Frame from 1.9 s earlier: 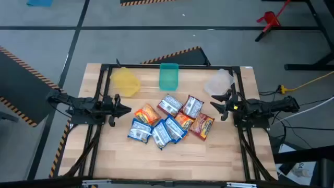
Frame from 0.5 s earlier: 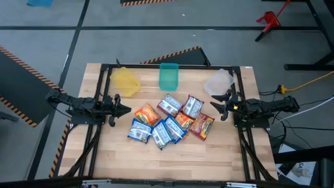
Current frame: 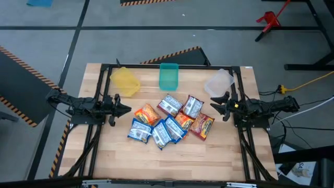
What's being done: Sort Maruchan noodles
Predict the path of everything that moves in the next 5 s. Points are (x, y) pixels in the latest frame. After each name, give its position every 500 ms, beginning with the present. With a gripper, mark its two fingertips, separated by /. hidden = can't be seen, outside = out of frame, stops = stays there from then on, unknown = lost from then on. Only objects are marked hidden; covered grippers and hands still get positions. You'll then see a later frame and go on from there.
robot's left gripper: (131, 108)/(131, 109) (129, 103)/(129, 104) (127, 94)/(127, 95) stops
robot's right gripper: (210, 103)/(211, 99) (209, 111)/(208, 106) (208, 110)/(211, 106) (208, 122)/(212, 115) (215, 134)/(216, 125) (211, 128)/(215, 121) (205, 117)/(212, 114) (202, 119)/(209, 116) (202, 121)/(208, 119) (206, 120)/(206, 120) (201, 118)/(201, 118)

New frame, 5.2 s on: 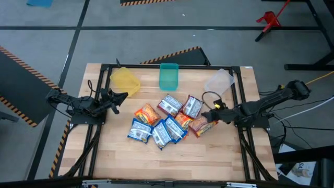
red and yellow noodle packet: (203, 125) (204, 99) (207, 97) (207, 96) (207, 97) (207, 97) (208, 97) (208, 97) (208, 98) (214, 88) (220, 78)
robot's right gripper: (201, 113)/(201, 113) (207, 91)/(207, 91) (218, 75)/(218, 75) (207, 88)/(212, 82) (199, 97)/(204, 87) (199, 92)/(203, 81) (199, 93)/(201, 83) (200, 96)/(202, 86) (202, 94)/(202, 91) (201, 90)/(201, 89) (204, 74)/(205, 74)

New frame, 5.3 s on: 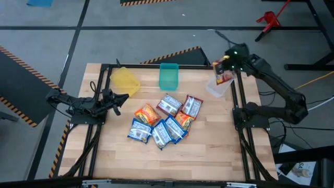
red and yellow noodle packet: (223, 72) (221, 72) (221, 76) (221, 80) (220, 83) (217, 83) stops
robot's right gripper: (221, 63)/(222, 62) (224, 65)/(225, 65) (224, 68)/(225, 68) (224, 71)/(225, 72) (222, 75)/(228, 76) (214, 79)/(221, 77) (199, 75)/(204, 72) (191, 96)/(192, 89) (190, 103)/(192, 92) (189, 105)/(191, 96) (188, 105)/(189, 98)

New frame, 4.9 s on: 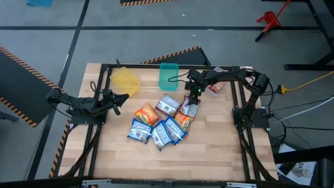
dark red noodle packet with white label: (190, 108) (190, 108) (190, 108) (190, 108) (194, 100) (199, 92) (198, 95) hidden (199, 95) stops
robot's right gripper: (188, 105)/(190, 97) (188, 104)/(188, 102) (188, 103)/(188, 102) (190, 100)/(190, 100) (194, 93)/(194, 93) (203, 84)/(203, 84) (205, 87)/(206, 86) (196, 103)/(195, 90) (189, 98)/(190, 87) (190, 101)/(191, 91) (190, 96)/(190, 96)

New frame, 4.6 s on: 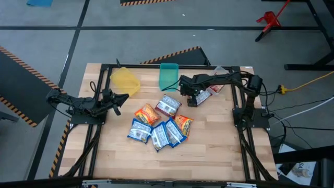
dark red noodle packet with white label: (199, 95) (200, 95) (195, 96) (200, 85) (209, 77) (218, 77) (222, 79) stops
robot's right gripper: (190, 100)/(190, 92) (190, 96)/(190, 96) (186, 93)/(186, 93) (190, 82)/(190, 82) (204, 71)/(204, 71) (219, 64)/(219, 64) (221, 64)/(221, 64) (222, 80)/(225, 74) (227, 87)/(232, 79) (225, 87)/(229, 81) (227, 84)/(227, 84)

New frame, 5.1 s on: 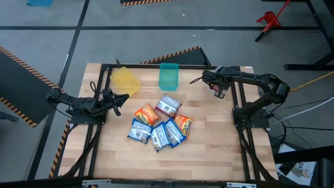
red and yellow noodle packet: (216, 84) (216, 84) (216, 84) (216, 84) (216, 85) (211, 86) (208, 86) stops
dark red noodle packet with white label: (221, 80) (222, 79) (222, 79) (222, 80) (220, 81) (214, 81) (211, 80) stops
clear plastic container: (218, 80) (218, 80) (218, 80) (218, 81) (217, 82) (212, 83) (209, 83) stops
robot's right gripper: (227, 84)/(227, 84) (222, 82)/(222, 82) (227, 73)/(236, 69) (227, 72)/(235, 69) (223, 83)/(230, 81) (213, 84)/(220, 81) (212, 83)/(218, 79) (218, 87)/(223, 82) (215, 89)/(218, 81) (214, 90)/(216, 83) (214, 91)/(216, 84)

